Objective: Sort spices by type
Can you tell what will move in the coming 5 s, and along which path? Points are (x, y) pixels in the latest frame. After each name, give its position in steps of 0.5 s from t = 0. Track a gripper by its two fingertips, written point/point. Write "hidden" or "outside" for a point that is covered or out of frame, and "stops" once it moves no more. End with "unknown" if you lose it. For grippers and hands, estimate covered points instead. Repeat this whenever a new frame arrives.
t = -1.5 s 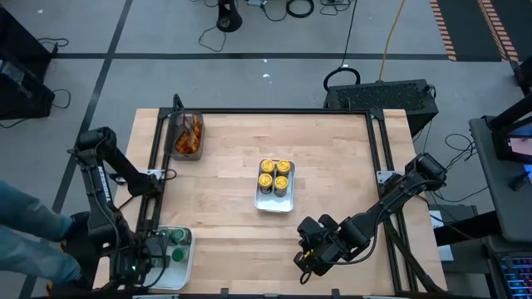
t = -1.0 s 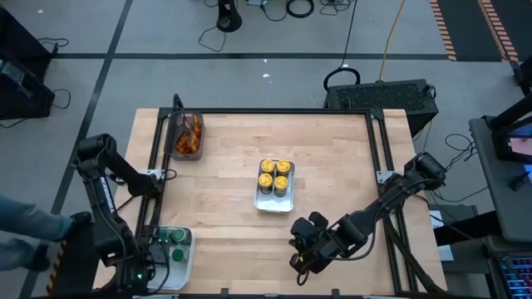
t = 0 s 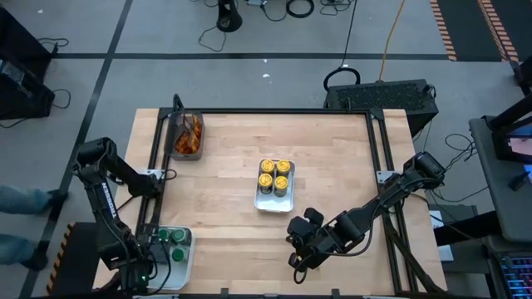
robot's left gripper: (154, 251)/(152, 265) (160, 251)/(157, 264) (165, 246)/(162, 260) (165, 246)/(162, 262) (161, 246)/(158, 263) (176, 238)/(172, 255) (218, 213)/(214, 232) (239, 181)/(237, 200) (230, 154)/(230, 172) (208, 143)/(208, 158) (202, 145)/(201, 157)
robot's right gripper: (286, 239)/(286, 239) (286, 238)/(286, 238) (285, 236)/(285, 236) (284, 235)/(284, 235) (284, 235)/(284, 235) (282, 235)/(282, 235) (267, 218)/(267, 218) (283, 192)/(283, 192) (308, 176)/(308, 176) (325, 164)/(325, 164) (331, 166)/(331, 166)

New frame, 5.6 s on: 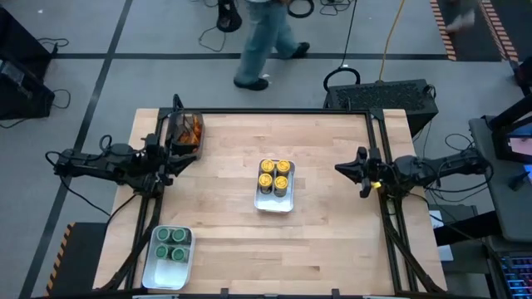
robot's left gripper: (198, 146)/(197, 157) (197, 147)/(195, 158) (202, 154)/(200, 163) (201, 155)/(199, 163) (202, 156)/(198, 165) (201, 159)/(197, 168) (208, 167)/(206, 177) stops

